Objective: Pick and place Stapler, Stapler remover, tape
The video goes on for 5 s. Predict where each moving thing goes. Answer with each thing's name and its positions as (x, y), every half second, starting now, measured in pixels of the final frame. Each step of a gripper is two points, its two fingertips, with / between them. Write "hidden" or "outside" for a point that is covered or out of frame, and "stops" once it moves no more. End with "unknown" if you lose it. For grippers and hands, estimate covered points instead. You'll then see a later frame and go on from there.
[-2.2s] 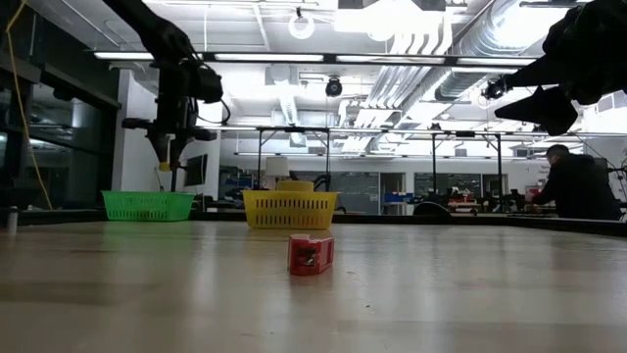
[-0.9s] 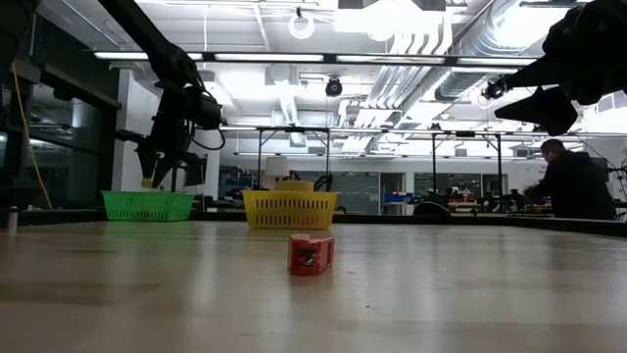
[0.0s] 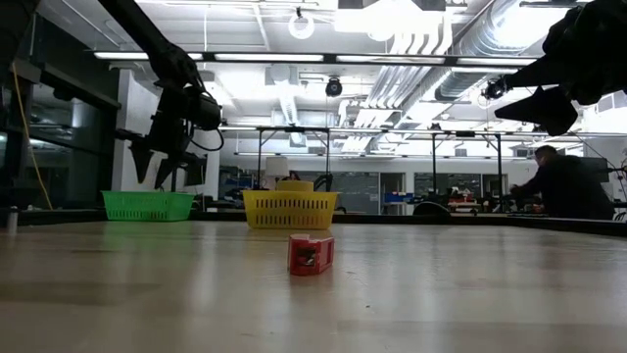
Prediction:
robot's left gripper: (141, 184)/(155, 189) (144, 186)/(163, 191) (164, 171)/(182, 173) (189, 168)/(209, 169) (207, 160)/(232, 158) (226, 138)/(258, 125) (242, 141)/(252, 120) (264, 156)/(211, 158) (323, 171)/(270, 190) (347, 208)/(284, 235) (339, 218)/(272, 246)
robot's right gripper: (505, 87)/(496, 114) (505, 87)/(496, 114) (505, 87)/(496, 114) (505, 87)/(496, 114) (505, 87)/(496, 114) (505, 87)/(496, 114) (505, 87)/(496, 114) (503, 92)/(495, 118) (503, 95)/(495, 121) (502, 97)/(494, 122) (502, 103)/(494, 127)

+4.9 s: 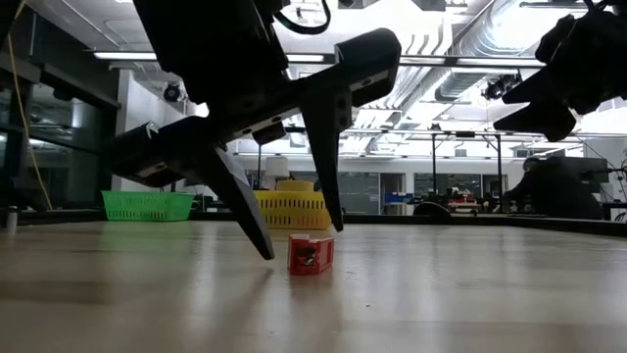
small red stapler: (311, 254) (311, 254) (287, 252) (279, 252) (281, 232) (290, 200) (275, 166) (247, 155) (184, 163) (156, 176) (152, 187)
robot's left gripper: (341, 218)/(276, 246) (335, 238)/(270, 264) (294, 257)/(271, 264) (288, 261)/(265, 266) (274, 260)/(259, 263) (304, 201)/(302, 199) (283, 166)/(288, 163) (251, 156)/(257, 155) (187, 162)/(193, 163) (155, 175)/(160, 176) (152, 187)/(157, 189)

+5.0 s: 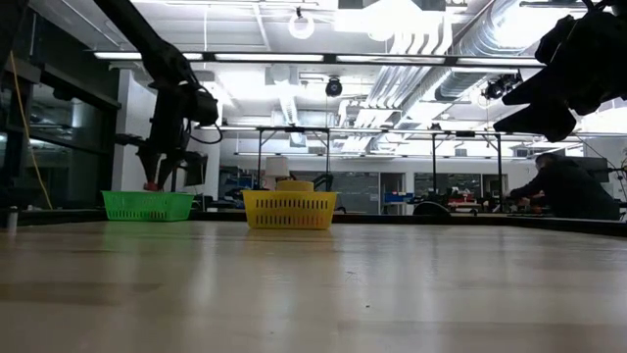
robot's left gripper: (152, 187)/(157, 189) (148, 187)/(164, 191) (188, 174)/(203, 172) (242, 112)/(256, 104) (286, 39)/(296, 23) (284, 1)/outside outside outside (148, 17)/outside (157, 28)/(140, 5) (166, 59)/(152, 39)

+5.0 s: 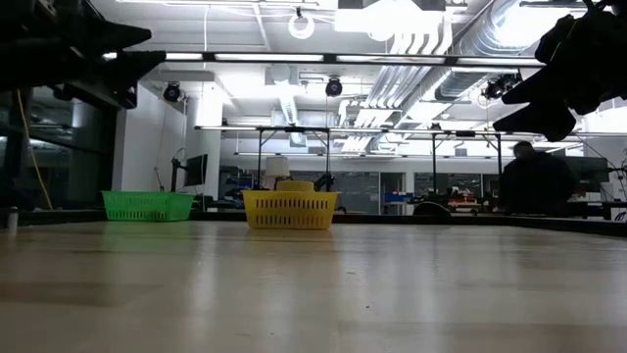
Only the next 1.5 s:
robot's left gripper: (166, 59)/(152, 39) (169, 77)/(157, 62) stops

